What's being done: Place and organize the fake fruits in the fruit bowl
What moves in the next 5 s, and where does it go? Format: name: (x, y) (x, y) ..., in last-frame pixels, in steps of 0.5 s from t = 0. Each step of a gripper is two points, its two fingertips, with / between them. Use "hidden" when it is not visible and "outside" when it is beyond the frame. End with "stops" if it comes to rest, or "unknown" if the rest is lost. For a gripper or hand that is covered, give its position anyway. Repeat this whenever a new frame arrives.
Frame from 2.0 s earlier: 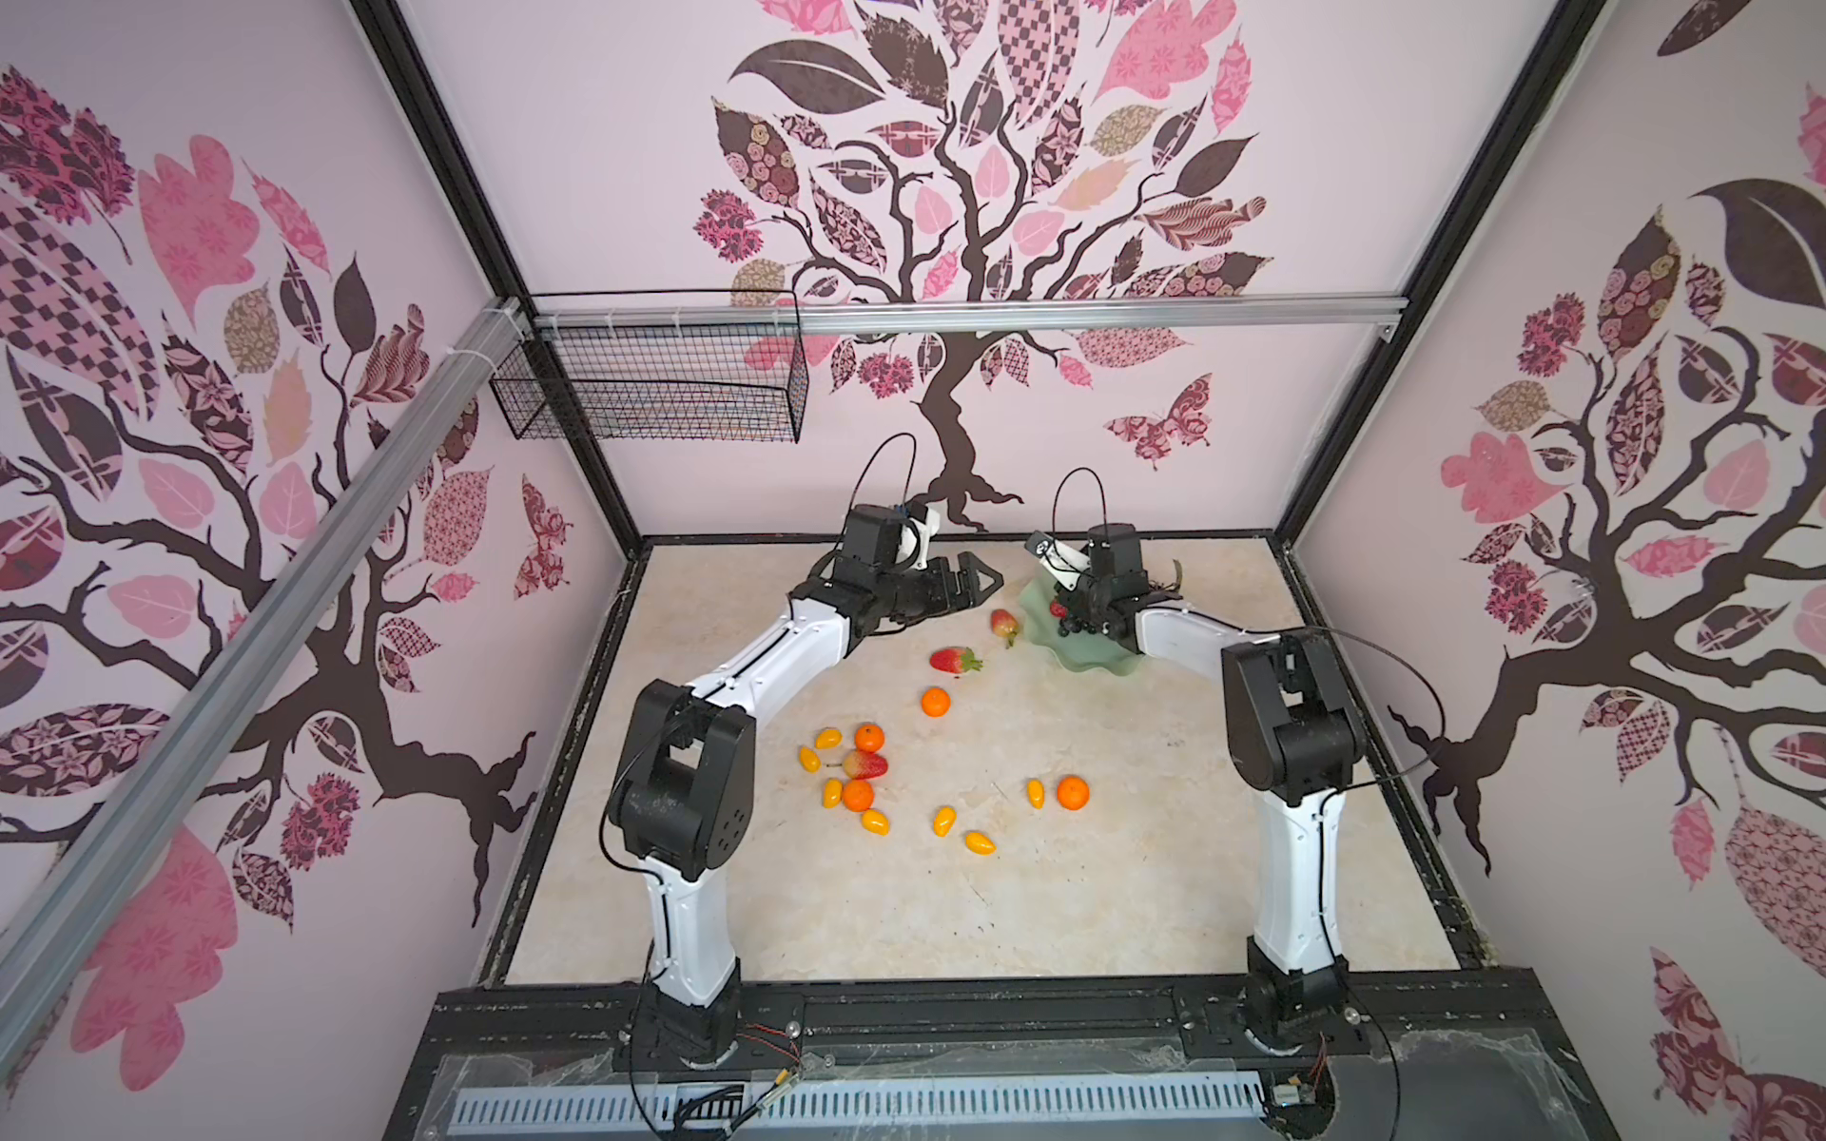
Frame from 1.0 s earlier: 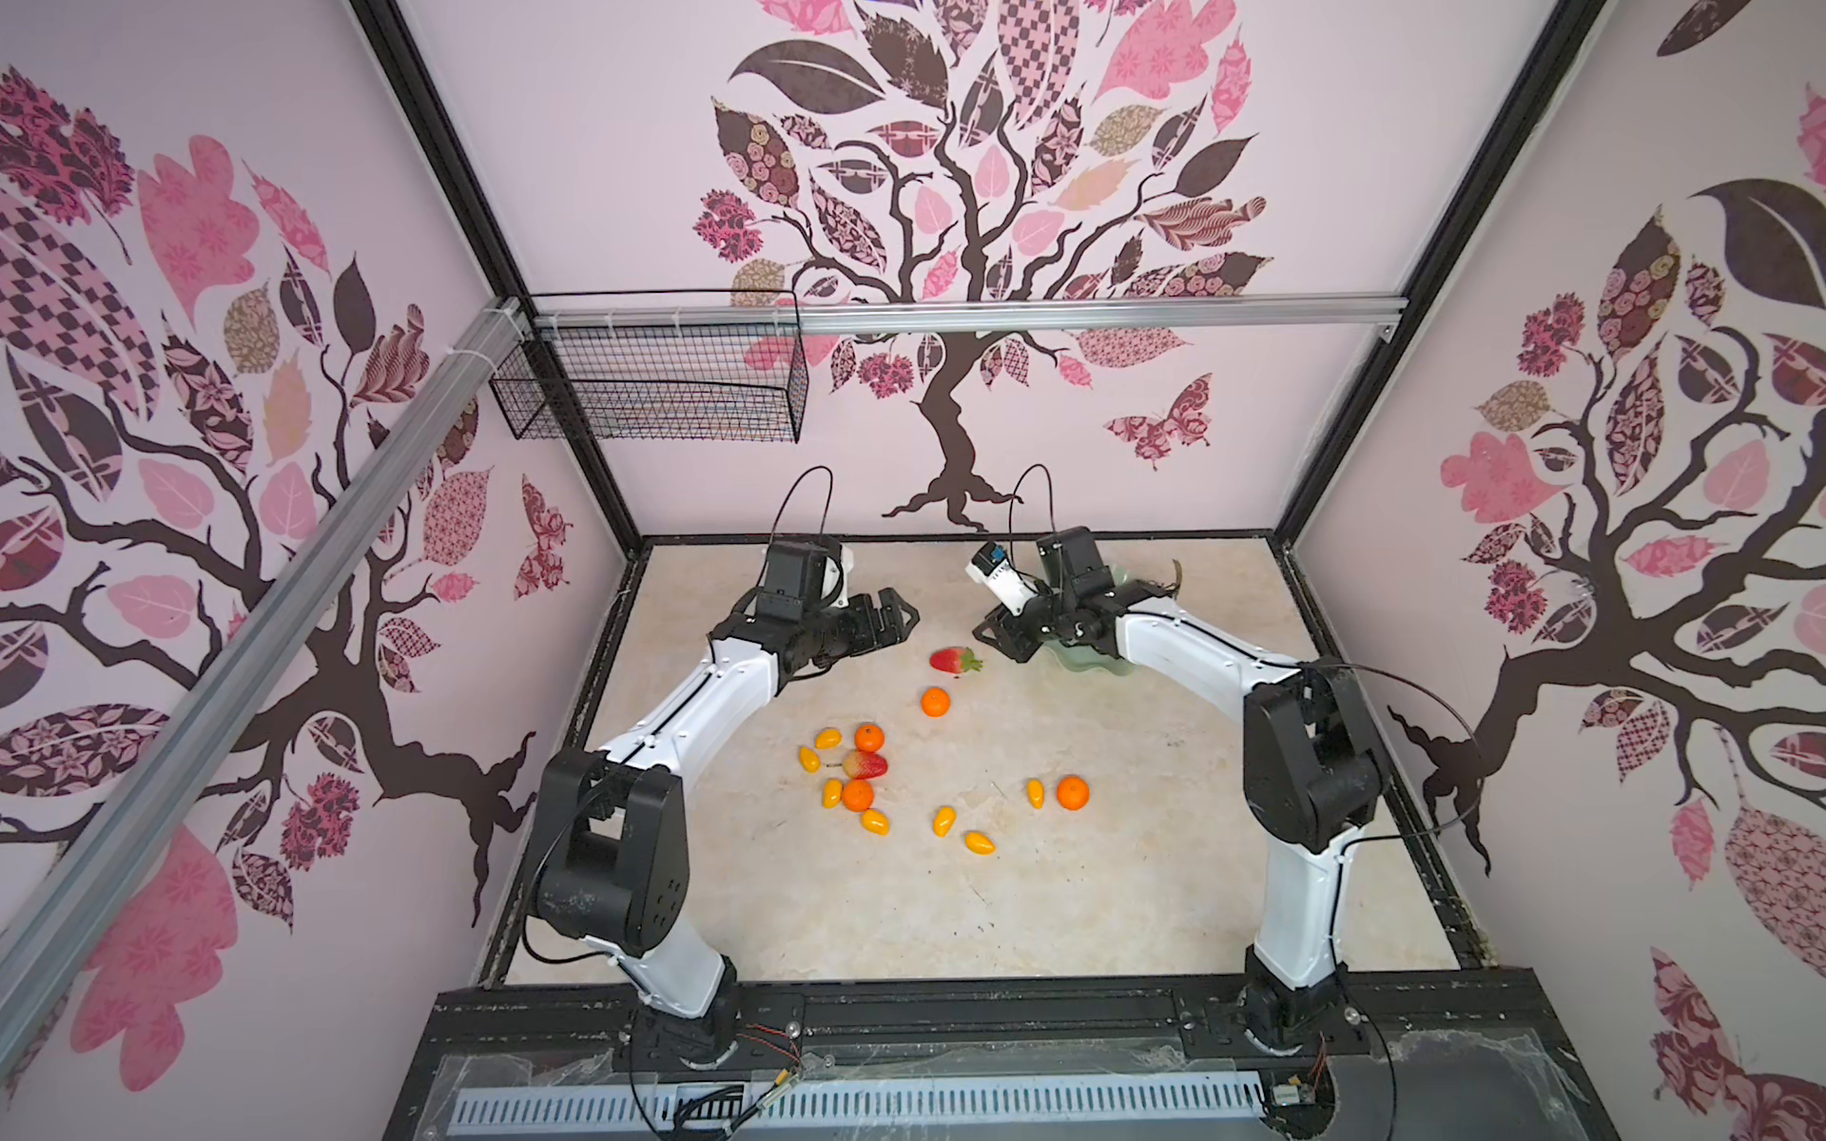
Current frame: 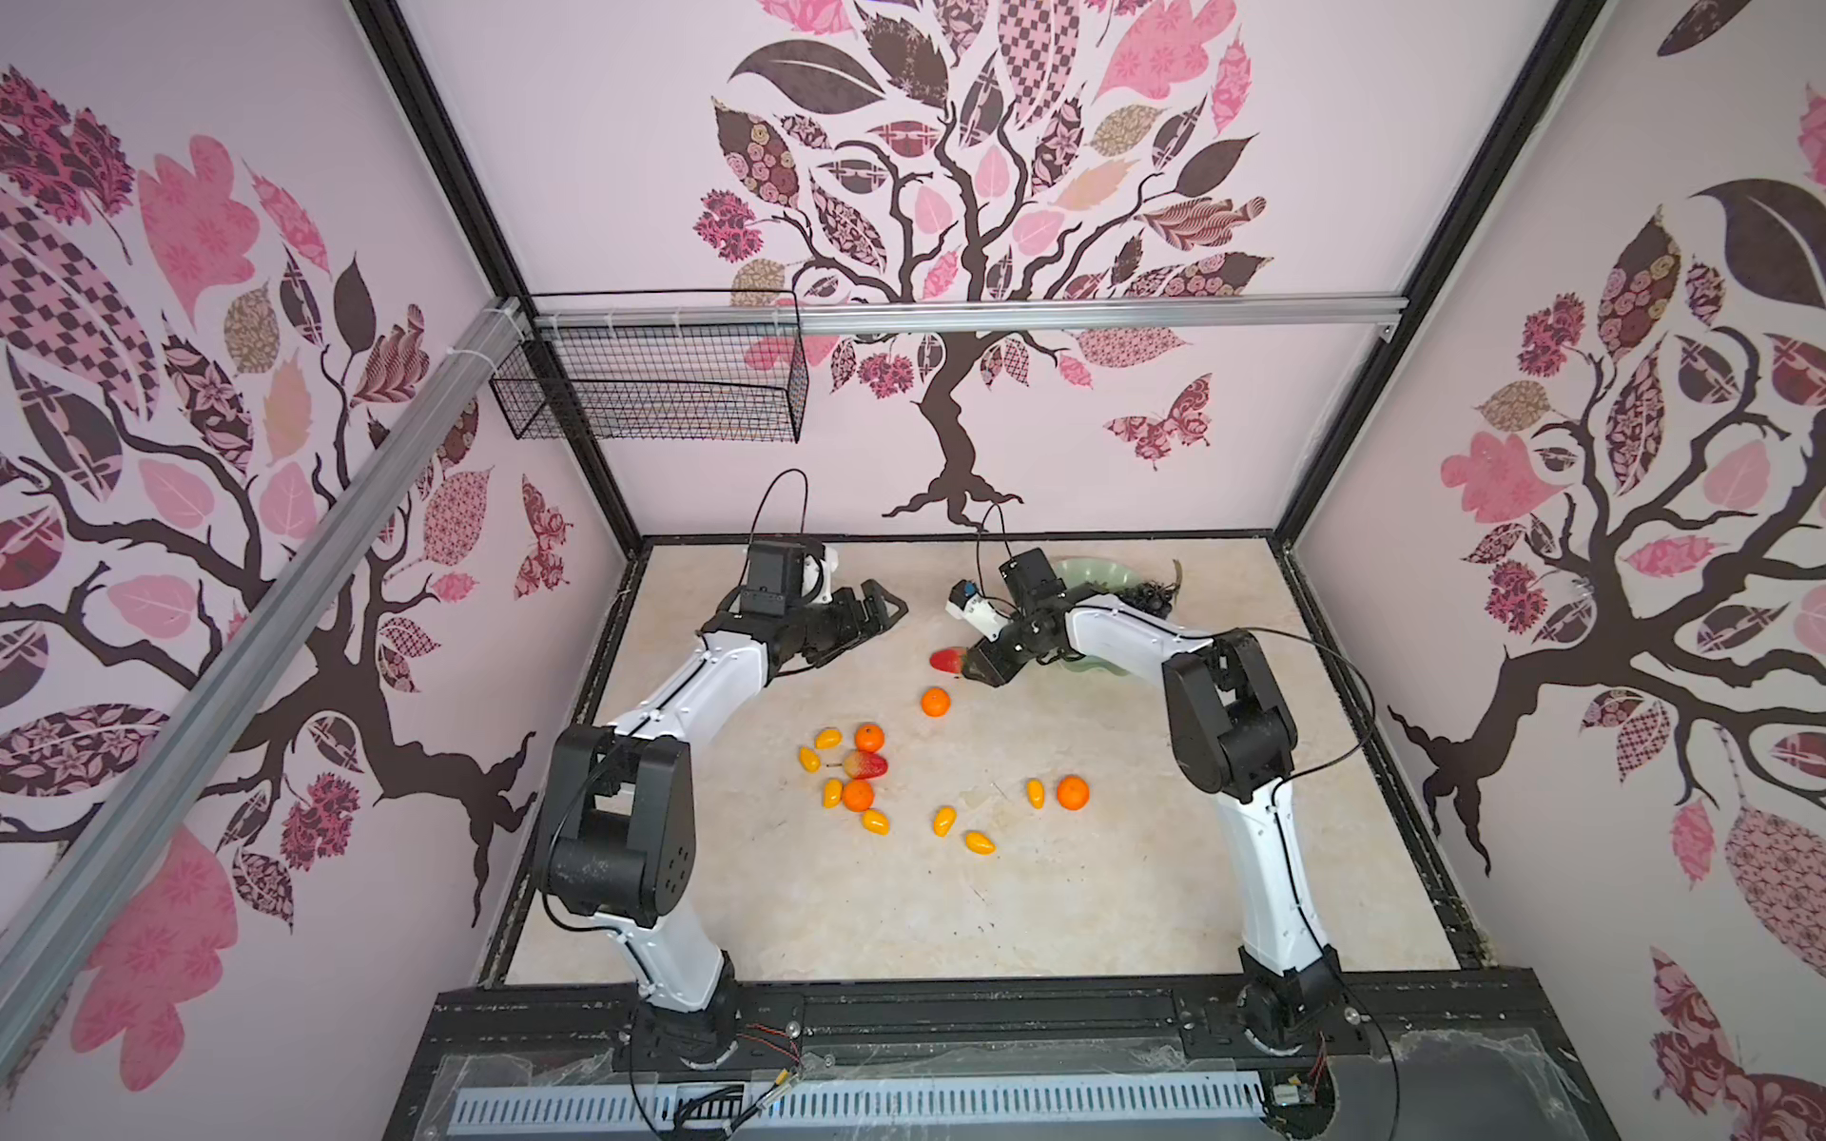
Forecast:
red strawberry with green leaves: (953, 659) (953, 659) (948, 659) (945, 656) (939, 656) (937, 652) (951, 629) (994, 594) (1053, 568) (1075, 567) (1075, 575)
robot's left gripper: (858, 635)/(904, 607) (853, 634)/(899, 605) (853, 634)/(898, 604) (853, 633)/(898, 603) (854, 631)/(899, 602) (855, 629)/(899, 600) (854, 633)/(898, 602) (889, 640)/(939, 615) (962, 624)/(1016, 610) stops
robot's right gripper: (965, 673)/(980, 659) (967, 667)/(975, 660) (967, 673)/(975, 665) (966, 674)/(976, 665) (957, 665)/(966, 657) (962, 666)/(963, 665) (964, 659)/(965, 659) (1006, 617)/(1007, 616) (1071, 601)/(1072, 601) stops

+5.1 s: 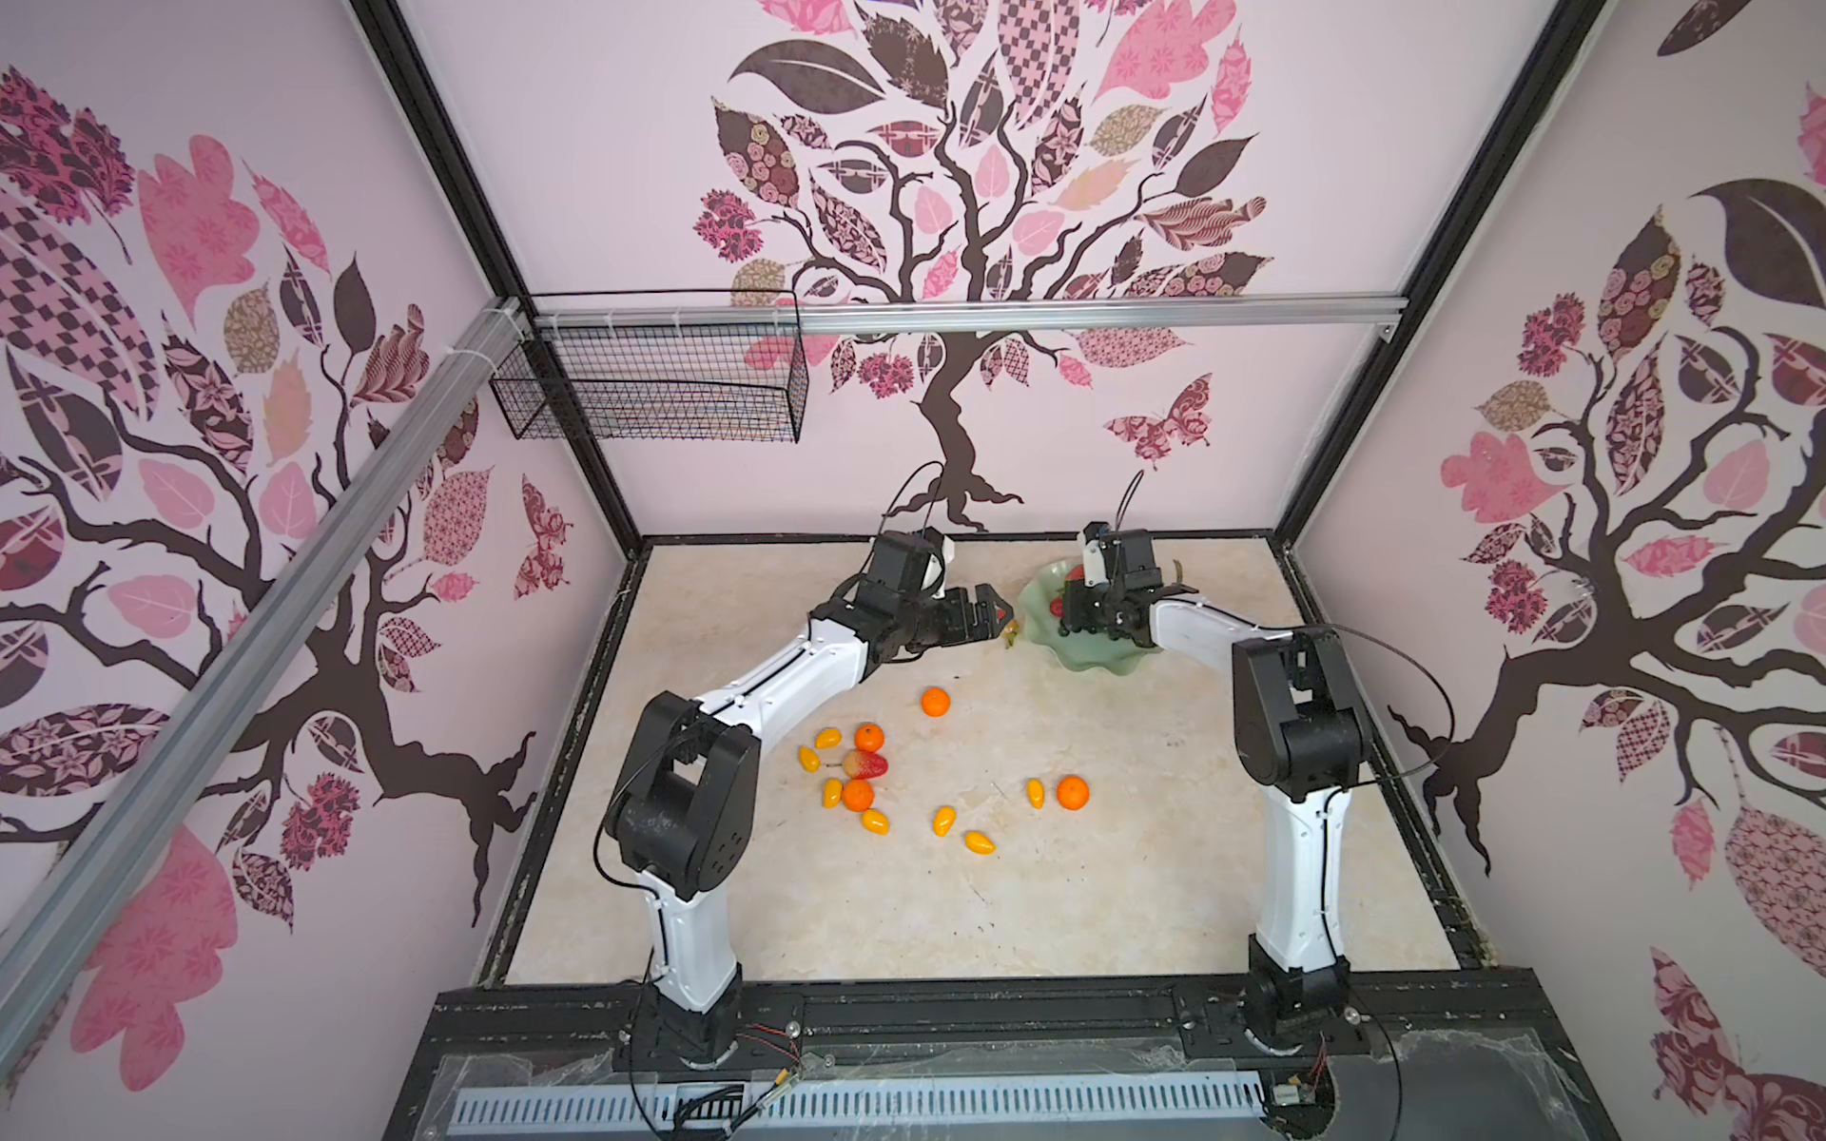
robot's left gripper: (955, 625)/(1010, 612) (933, 617)/(986, 600) (861, 580)/(905, 549) (868, 589)/(899, 550) (852, 584)/(875, 539) (859, 574)/(879, 531) (866, 575)/(888, 533) (873, 576)/(895, 535) stops
robot's right gripper: (1065, 599)/(1074, 598) (1063, 595)/(1083, 595) (1025, 606)/(1044, 599) (979, 624)/(998, 610) (978, 632)/(999, 610) (988, 646)/(1007, 621) (995, 650)/(1013, 624) (1000, 654)/(1016, 629) (1006, 647)/(1018, 626) (1011, 645)/(1016, 636) (1012, 643)/(1012, 643)

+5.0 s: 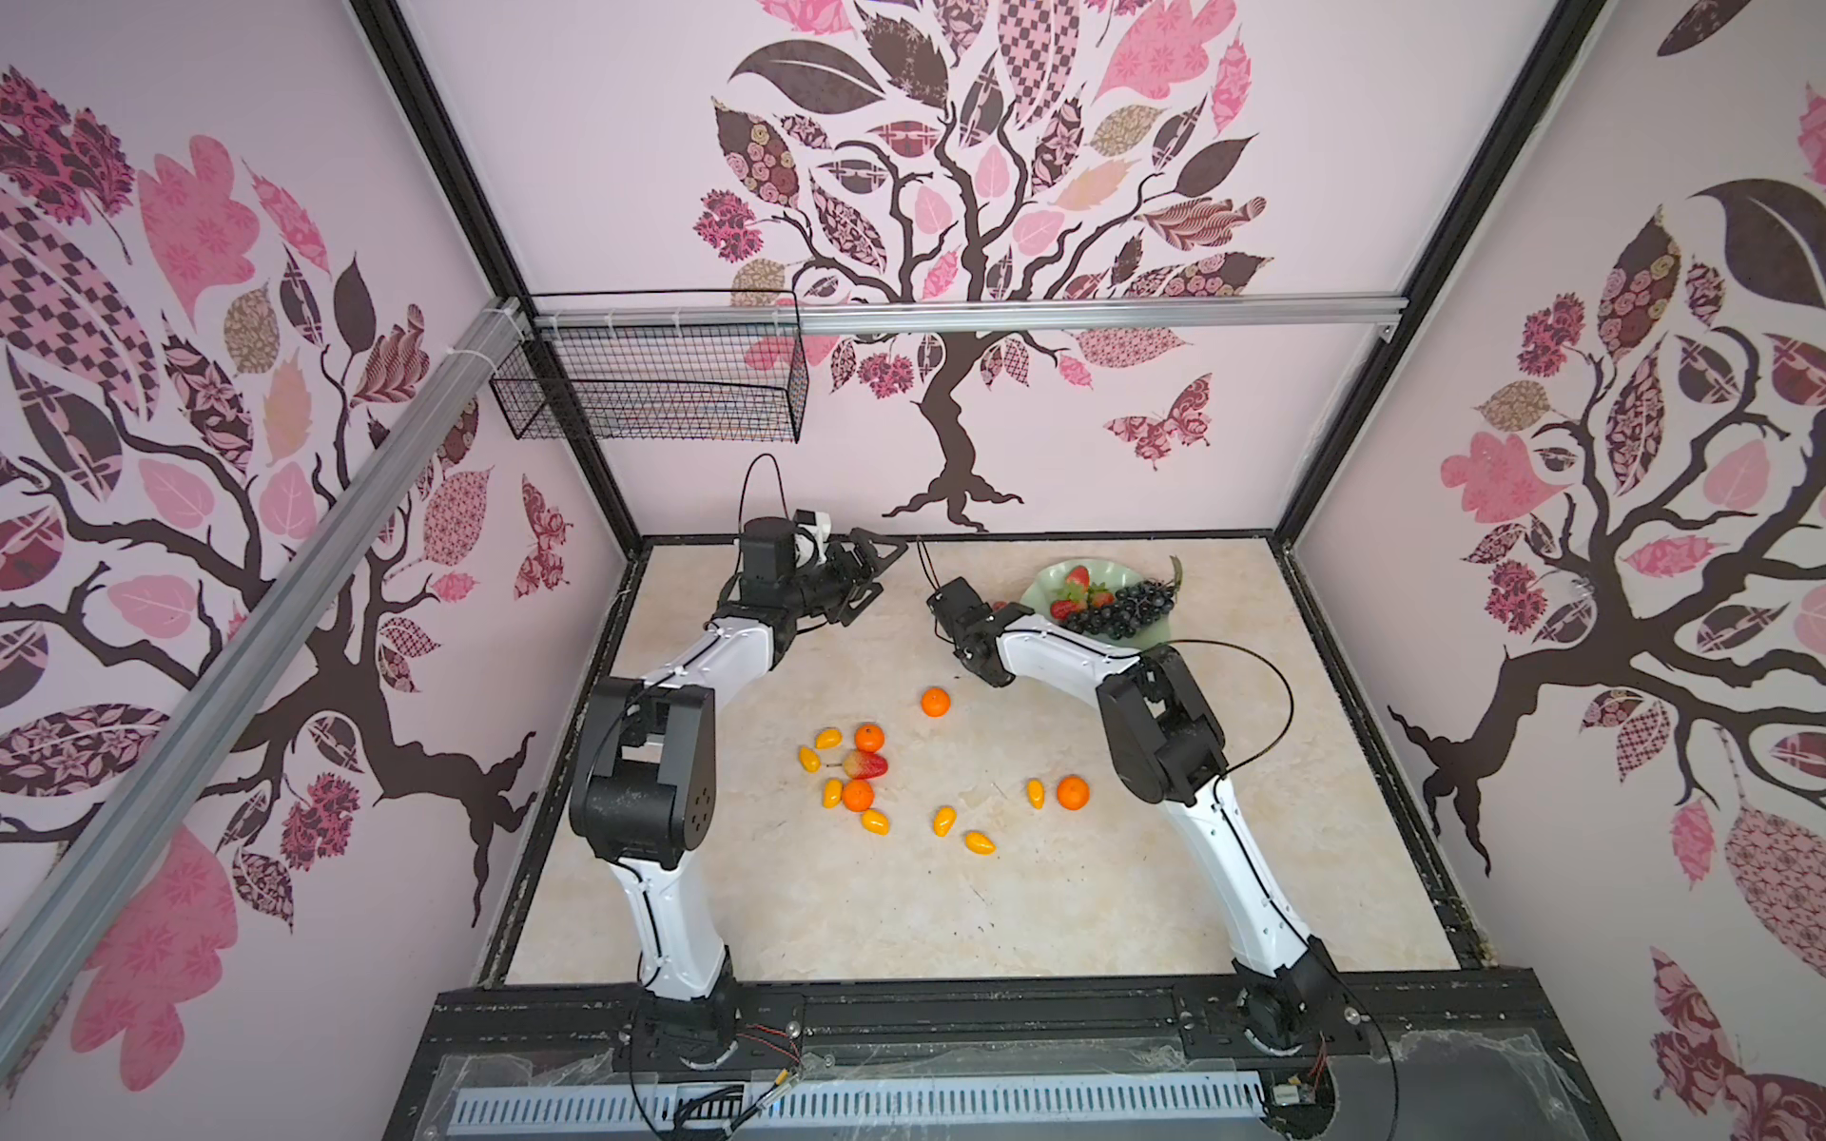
red and yellow strawberry: hidden hidden (1021, 610) hidden hidden hidden hidden hidden (1093, 593) stops
robot's left gripper: (879, 584)/(902, 544) (862, 607)/(894, 567) (877, 610)/(913, 574) (945, 624)/(993, 603) (992, 632)/(1043, 616) (993, 630)/(1044, 614) (993, 630)/(1044, 614) (976, 634)/(1030, 618) (912, 688)/(973, 672) (824, 744)/(883, 713) (726, 774)/(767, 717)
robot's right gripper: (1012, 643)/(1012, 643) (1001, 636)/(1002, 636) (1025, 623)/(1026, 622) (1060, 587)/(1060, 587) (1099, 561)/(1099, 561) (1107, 582)/(1108, 582) (1092, 588)/(1106, 588) (1077, 585)/(1105, 583) (1033, 642)/(1061, 634) (926, 727)/(949, 709) (844, 757)/(858, 730)

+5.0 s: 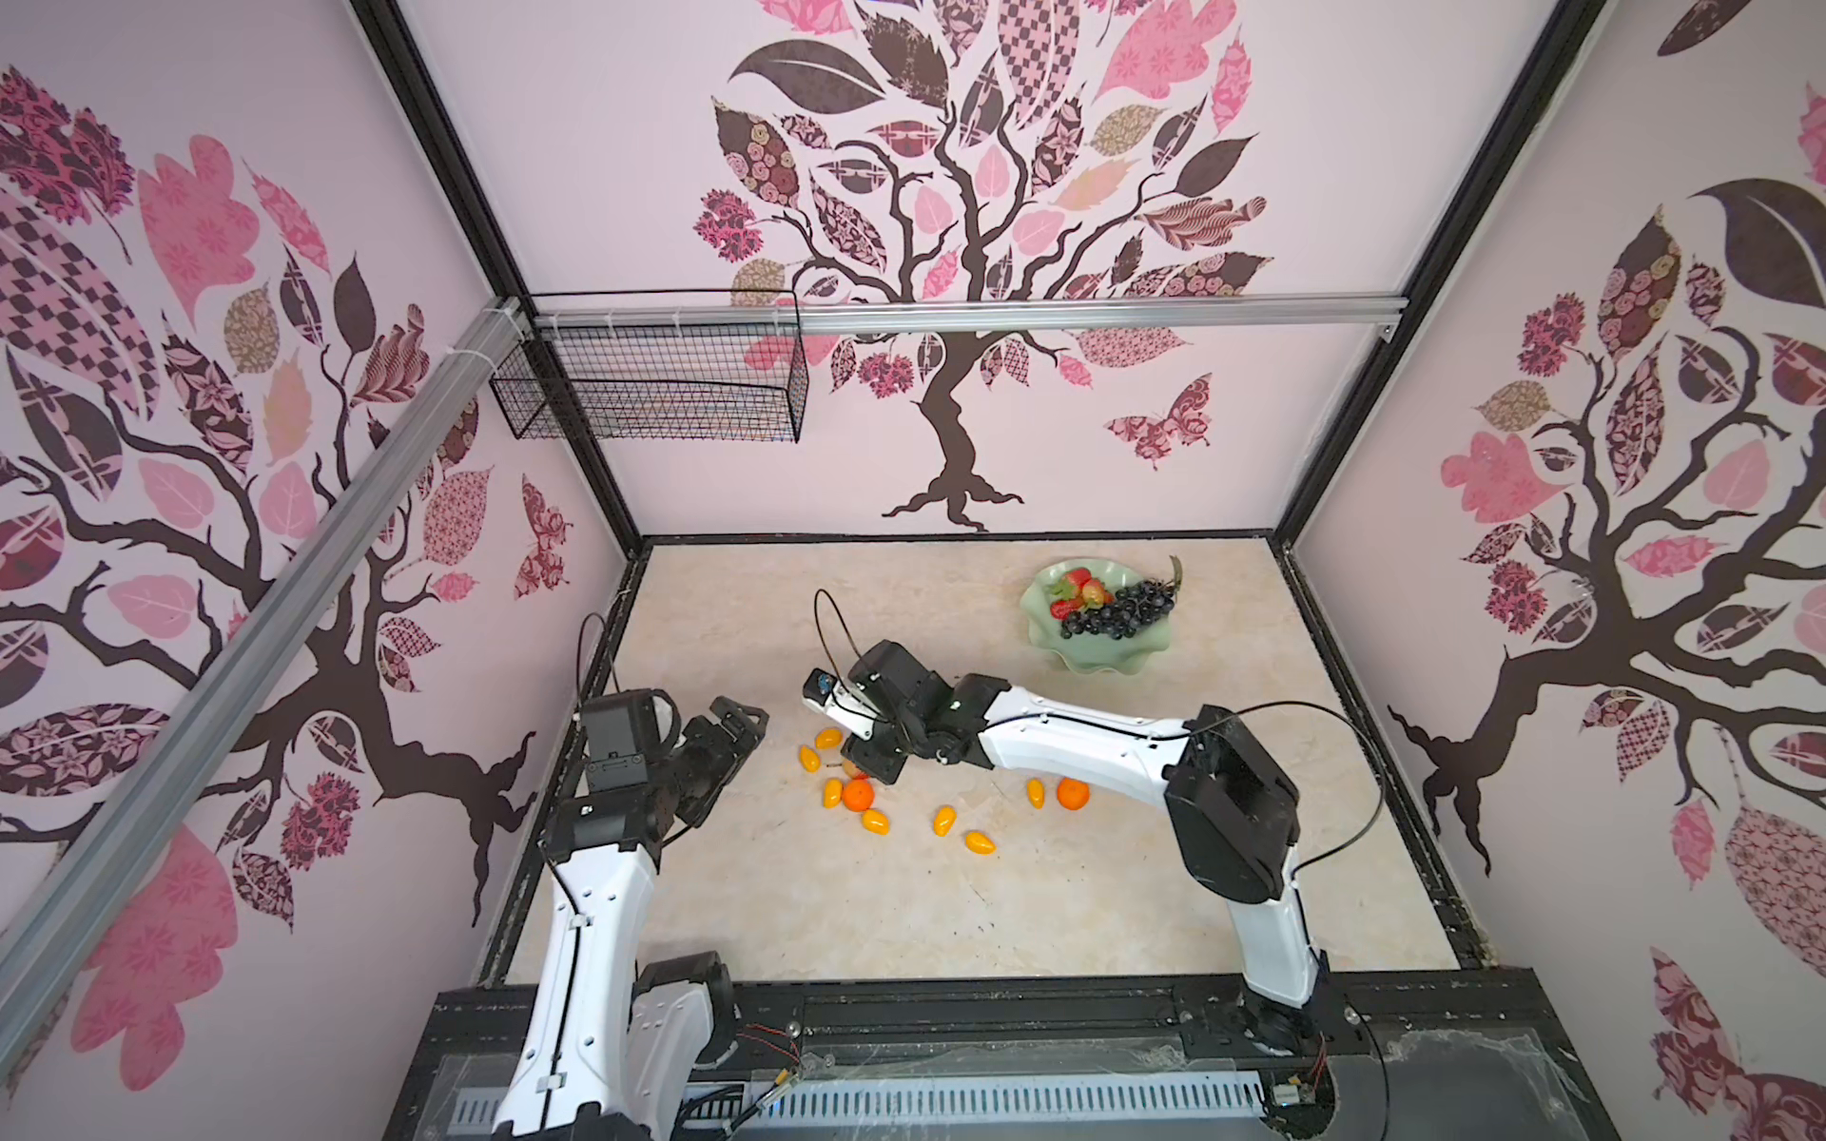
robot's left gripper: (727, 774)/(767, 716) (713, 799)/(744, 733) (714, 798)/(745, 733) (715, 796)/(747, 731) (716, 796)/(747, 731) (716, 797)/(748, 732) (716, 797)/(749, 733) (741, 788)/(785, 733) (841, 730)/(899, 698) (951, 654)/(1011, 637) (969, 636)/(1028, 624)
robot's right gripper: (844, 757)/(858, 730) (829, 774)/(836, 752) (833, 775)/(839, 753) (830, 768)/(834, 751) (838, 767)/(844, 748) (846, 766)/(850, 756) (843, 754)/(843, 753) (864, 692)/(864, 691) (995, 611)/(996, 611) (1098, 539)/(1099, 538) (1091, 533)/(1092, 533)

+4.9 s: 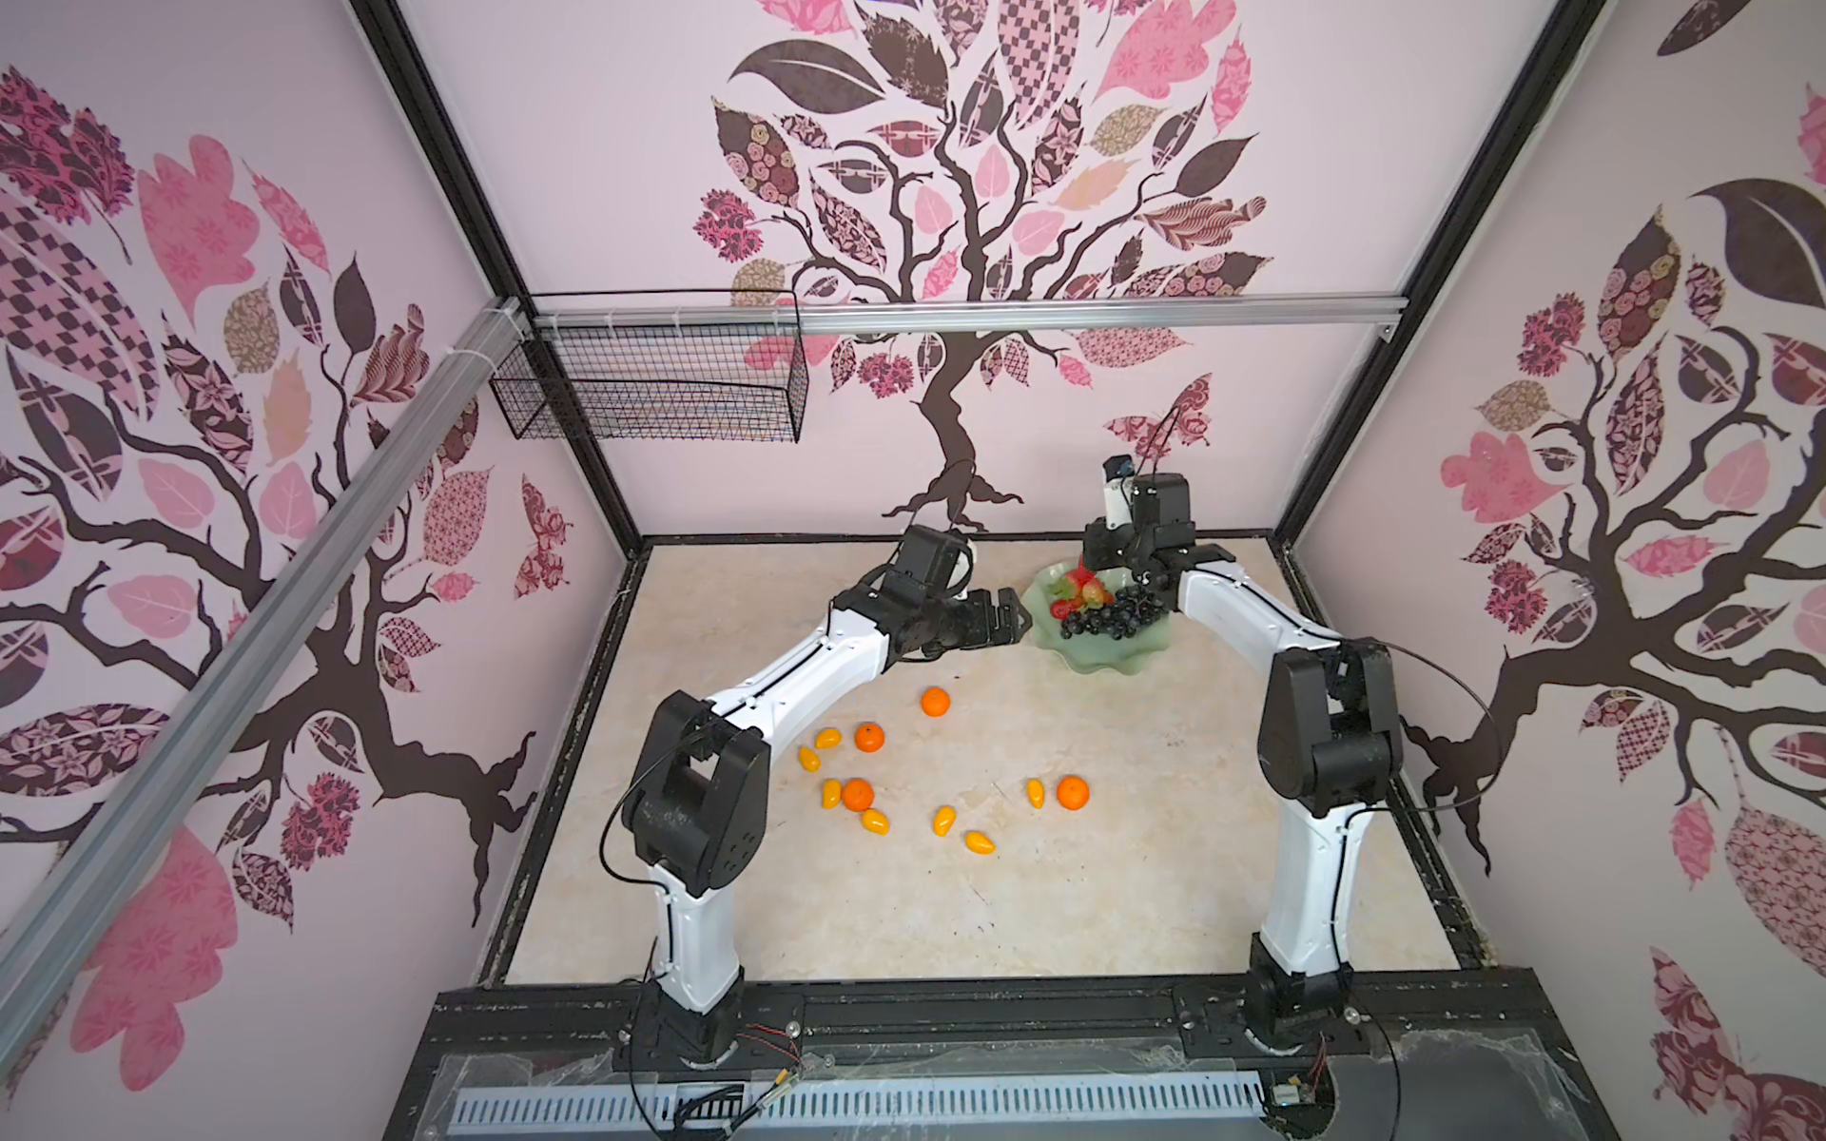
robot's left gripper: (969, 633)/(1028, 621) (970, 636)/(1029, 626) (972, 637)/(1031, 627) (975, 638)/(1033, 626) (975, 637)/(1032, 625) (957, 645)/(1016, 635) (920, 727)/(981, 719) (967, 789)/(1030, 793) stops
robot's right gripper: (1090, 529)/(1091, 529) (1100, 545)/(1100, 545) (1109, 551)/(1110, 551) (1112, 554)/(1112, 554) (1105, 548)/(1123, 548) (1094, 554)/(1116, 552) (1054, 668)/(1078, 661) (1067, 769)/(1102, 759) (1056, 799)/(1096, 787) stops

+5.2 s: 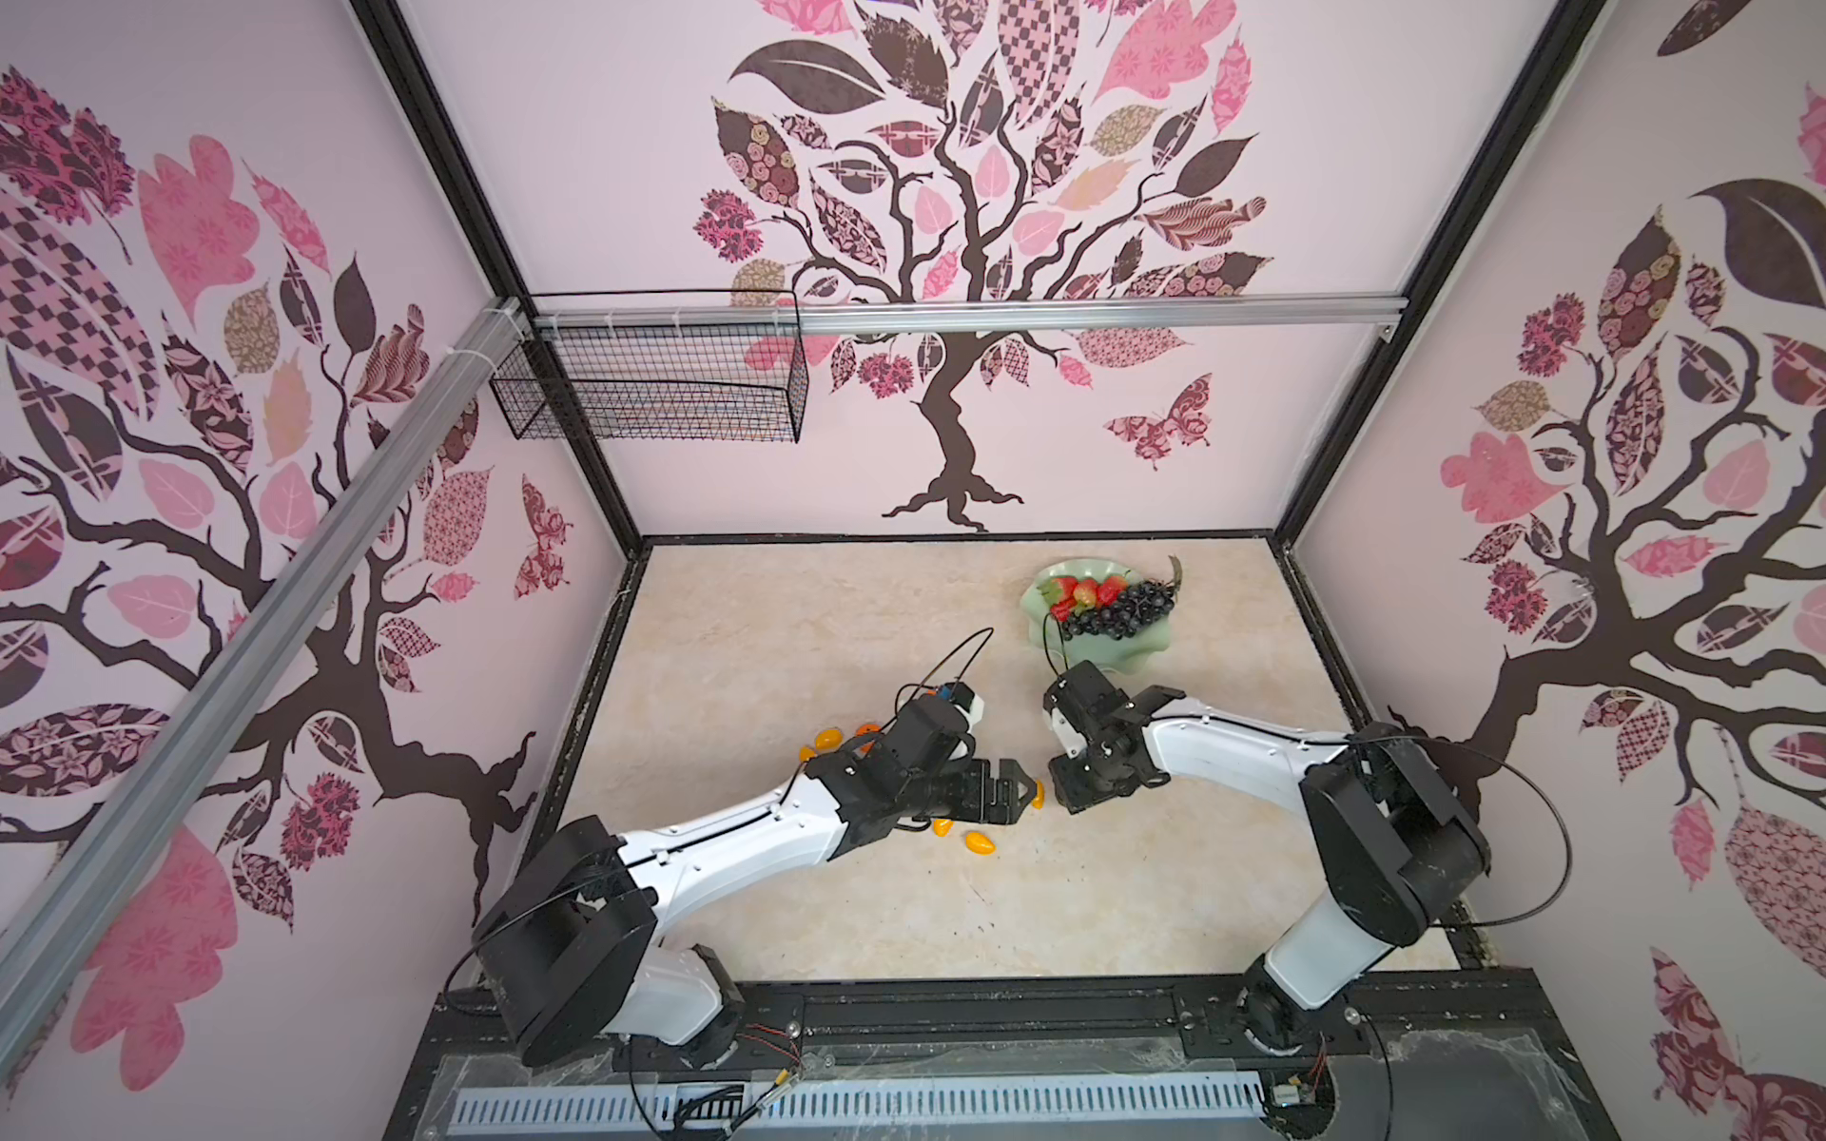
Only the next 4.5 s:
robot's left gripper: (972, 790)/(1035, 793) (988, 777)/(1052, 778) (1052, 693)/(1116, 693) (1032, 660)/(1093, 652) (1029, 661)/(1087, 654) (1030, 666)/(1088, 661) (1027, 658)/(1087, 654) (995, 650)/(1059, 648) (900, 657)/(961, 644) (806, 683)/(860, 655)
robot's right gripper: (1060, 800)/(1086, 790) (1074, 774)/(1100, 767) (1113, 706)/(1139, 704) (1106, 651)/(1132, 651) (1108, 655)/(1134, 652) (1108, 649)/(1138, 644) (1104, 644)/(1144, 639) (1103, 628)/(1161, 627) (1073, 671)/(1139, 672) (949, 704)/(1014, 693)

